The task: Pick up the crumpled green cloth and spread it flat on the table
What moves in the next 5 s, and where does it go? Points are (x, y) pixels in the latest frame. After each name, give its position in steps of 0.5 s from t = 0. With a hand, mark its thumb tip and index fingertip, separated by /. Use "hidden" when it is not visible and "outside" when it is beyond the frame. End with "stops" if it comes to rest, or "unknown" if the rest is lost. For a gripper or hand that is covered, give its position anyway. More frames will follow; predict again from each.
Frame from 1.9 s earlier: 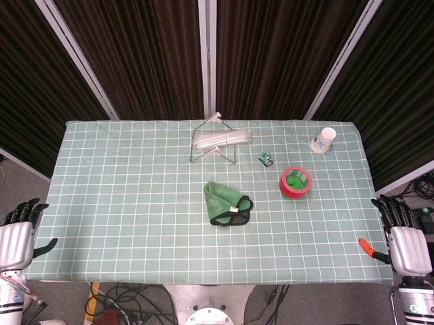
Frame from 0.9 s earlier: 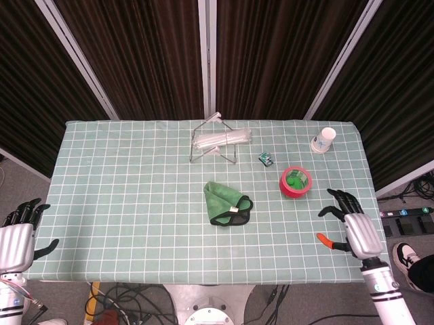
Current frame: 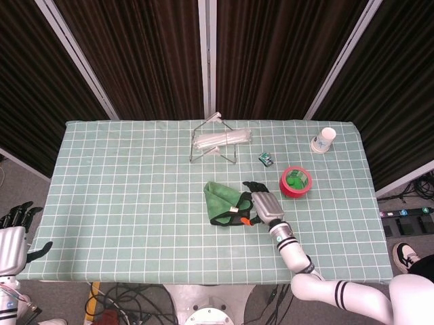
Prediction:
green cloth: (227, 204) (227, 204) (226, 204) (229, 191) (207, 181) (194, 178) (189, 176) stops
left robot hand: (52, 242)/(42, 208) (48, 242)/(39, 207) (49, 240)/(39, 207) (84, 217)/(78, 186) (129, 203)/(125, 176) (152, 198)/(144, 179) (165, 197)/(154, 181) (166, 200)/(157, 182) (168, 202)/(160, 182) (169, 203)/(162, 182) (165, 203)/(160, 184)
right robot hand: (241, 219)/(239, 205) (230, 213)/(229, 200) (232, 210)/(230, 200) (221, 184)/(217, 173) (206, 169)/(202, 158) (188, 164)/(185, 153) (176, 164)/(173, 153) (174, 165)/(172, 154) (173, 165)/(171, 154) (171, 166)/(169, 156) (175, 166)/(172, 155)

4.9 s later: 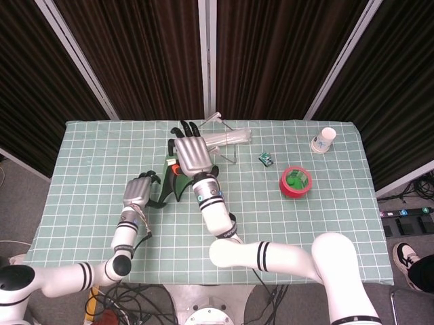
green cloth: (186, 175) (186, 175) (184, 177) (186, 176) (188, 168) (183, 160) (185, 180) (190, 197) (196, 207) (200, 217) (202, 225)
left robot hand: (165, 204)/(160, 183) (163, 198)/(159, 184) (157, 195)/(156, 185) (149, 190)/(149, 182) (140, 173)/(139, 164) (133, 160)/(130, 152) (139, 188)/(137, 181) (144, 213)/(144, 207) (149, 230)/(152, 214) (149, 236)/(158, 212) (146, 235)/(159, 209)
right robot hand: (174, 167)/(171, 155) (179, 166)/(177, 155) (183, 166)/(181, 155) (201, 165)/(199, 153) (214, 159)/(211, 147) (218, 158)/(214, 145) (227, 183)/(222, 174) (232, 211)/(225, 203) (234, 232)/(226, 225) (238, 248)/(230, 241) (237, 273)/(227, 244)

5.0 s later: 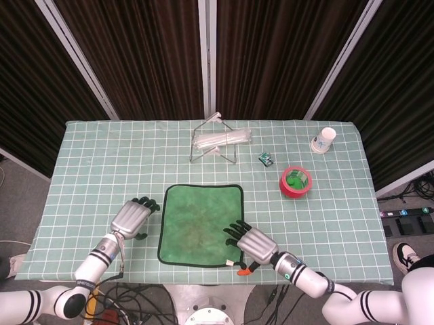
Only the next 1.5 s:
left robot hand: (146, 235)/(159, 209) (144, 232)/(156, 205) (143, 230)/(154, 203) (118, 212)/(120, 183)
right robot hand: (237, 273)/(227, 244) (238, 262)/(224, 226) (242, 259)/(228, 222) (283, 229)/(275, 190)

